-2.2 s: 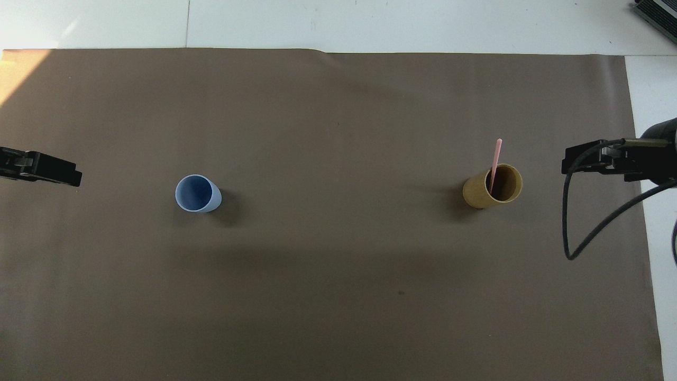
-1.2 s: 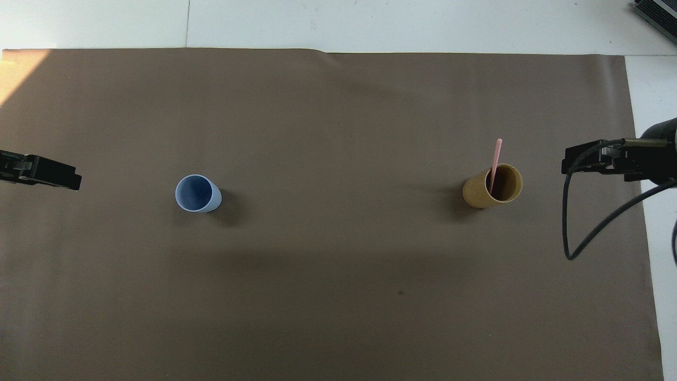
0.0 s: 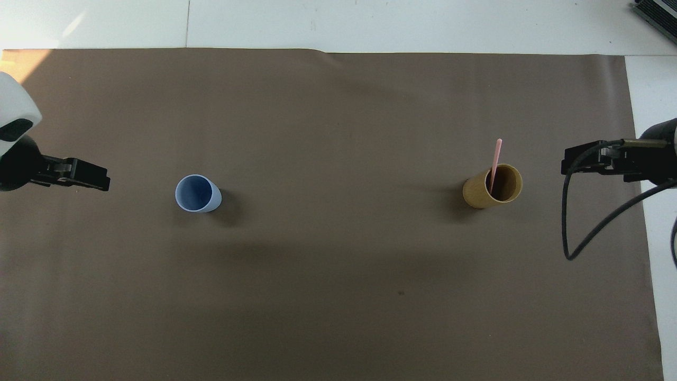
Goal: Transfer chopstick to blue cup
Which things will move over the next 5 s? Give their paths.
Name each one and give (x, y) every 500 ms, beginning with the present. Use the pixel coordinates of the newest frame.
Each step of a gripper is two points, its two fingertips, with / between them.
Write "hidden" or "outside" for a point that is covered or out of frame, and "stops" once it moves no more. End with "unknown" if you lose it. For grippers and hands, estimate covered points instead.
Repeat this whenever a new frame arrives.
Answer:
blue cup: (198, 194) (198, 194) (198, 194) (198, 193) (196, 188) (248, 178) (322, 186) (334, 184) (333, 182) (329, 180) (328, 179)
pink chopstick: (494, 169) (494, 169) (494, 169) (494, 169) (494, 169) (494, 169) (494, 169) (494, 169) (493, 168) (496, 165) (518, 153)
robot's left gripper: (100, 182)/(45, 178) (156, 185)/(108, 189) (190, 192)/(149, 200) (193, 193)/(165, 199) (181, 191)/(180, 191) (225, 177)/(223, 177) (305, 186)/(303, 186) (317, 190)/(315, 190) (313, 182)/(311, 182) (317, 178)/(295, 179) (265, 152)/(219, 154)
robot's right gripper: (626, 173)/(567, 167) (625, 174)/(566, 167) (625, 174)/(566, 167) (625, 174)/(566, 167) (626, 171)/(567, 164) (624, 162)/(565, 155) (573, 137)/(521, 135) (528, 141)/(486, 147) (504, 152)/(494, 154) (504, 149)/(500, 150) (535, 134)/(530, 135)

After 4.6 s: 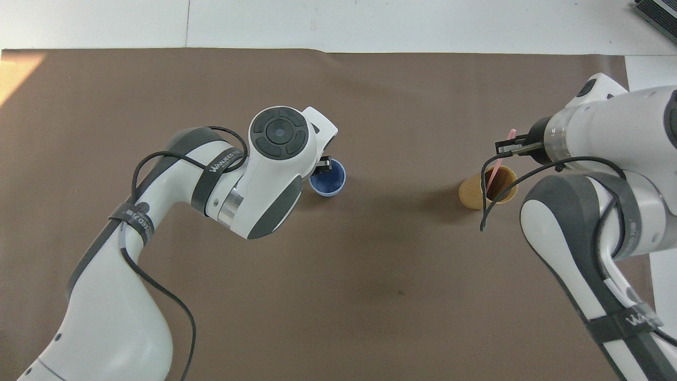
pink chopstick: (497, 164) (522, 150) (424, 162) (343, 173) (333, 176) (327, 168) (329, 157) stops
robot's left gripper: (312, 170)/(280, 173) (233, 151)/(185, 150) (135, 164)/(82, 154) (95, 176)/(37, 166) (70, 184)/(9, 174) (78, 186)/(18, 179) (78, 192)/(18, 184) (78, 195)/(19, 186) (72, 199)/(11, 192) stops
robot's right gripper: (509, 145)/(506, 146) (541, 132)/(536, 133) (455, 139)/(451, 140) (343, 155)/(338, 157) (330, 154)/(326, 156) (341, 156)/(321, 163) (400, 130)/(353, 138) (512, 137)/(461, 132) (605, 148)/(549, 140) (633, 180)/(570, 170) (622, 182)/(562, 173)

